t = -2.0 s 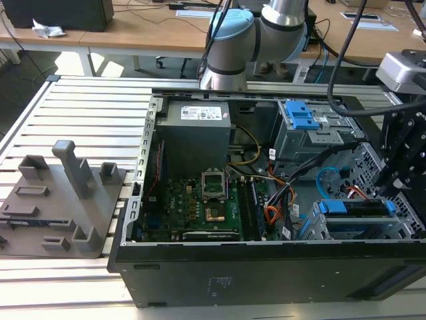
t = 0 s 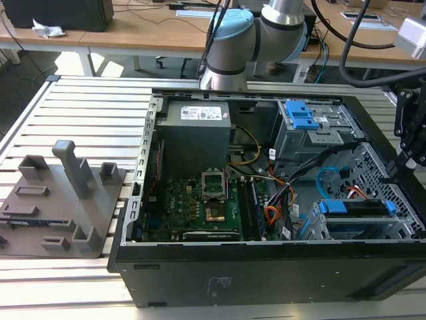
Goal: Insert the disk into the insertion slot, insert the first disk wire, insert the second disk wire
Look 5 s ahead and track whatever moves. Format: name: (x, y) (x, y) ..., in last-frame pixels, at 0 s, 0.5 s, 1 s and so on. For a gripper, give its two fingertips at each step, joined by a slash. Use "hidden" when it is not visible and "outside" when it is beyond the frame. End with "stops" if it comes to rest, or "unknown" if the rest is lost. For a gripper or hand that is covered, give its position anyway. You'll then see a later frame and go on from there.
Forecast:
gripper: (398, 174)/(398, 174) (395, 174)/(395, 174) (384, 174)/(384, 174) (369, 173)/(369, 174) (359, 162)/(359, 163) (355, 160)/(355, 160) (355, 161)/(355, 162) (355, 164)/(355, 165) (351, 164)/(351, 164) (346, 163)/(346, 163) (345, 162)/(348, 164)

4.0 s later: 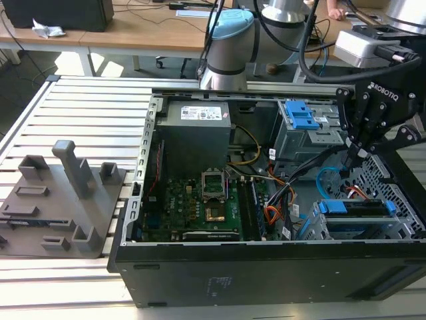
blue SATA cable: (321, 181) (321, 181) (321, 181) (321, 181) (321, 181) (321, 181) (321, 181) (321, 183) (323, 187) (326, 190) (326, 190)
gripper: (351, 164)/(351, 164) (346, 163)/(346, 163) (345, 162)/(348, 164) (342, 160)/(352, 169) (340, 166)/(350, 174) (339, 170)/(349, 178) (341, 171)/(346, 176) (342, 172)/(345, 175) (350, 188)/(353, 191) (352, 195)/(355, 199) (353, 195)/(356, 198)

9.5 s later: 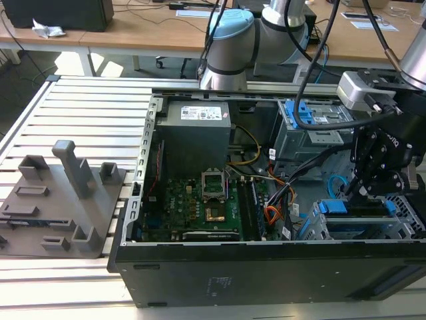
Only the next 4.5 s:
gripper: (354, 195)/(356, 198) (358, 195)/(360, 199) (360, 195)/(362, 199) (361, 199)/(363, 202) (361, 200)/(363, 204) (361, 200)/(363, 204) (360, 198)/(364, 206) (364, 193)/(368, 201) (368, 188)/(372, 196) (373, 187)/(373, 188)

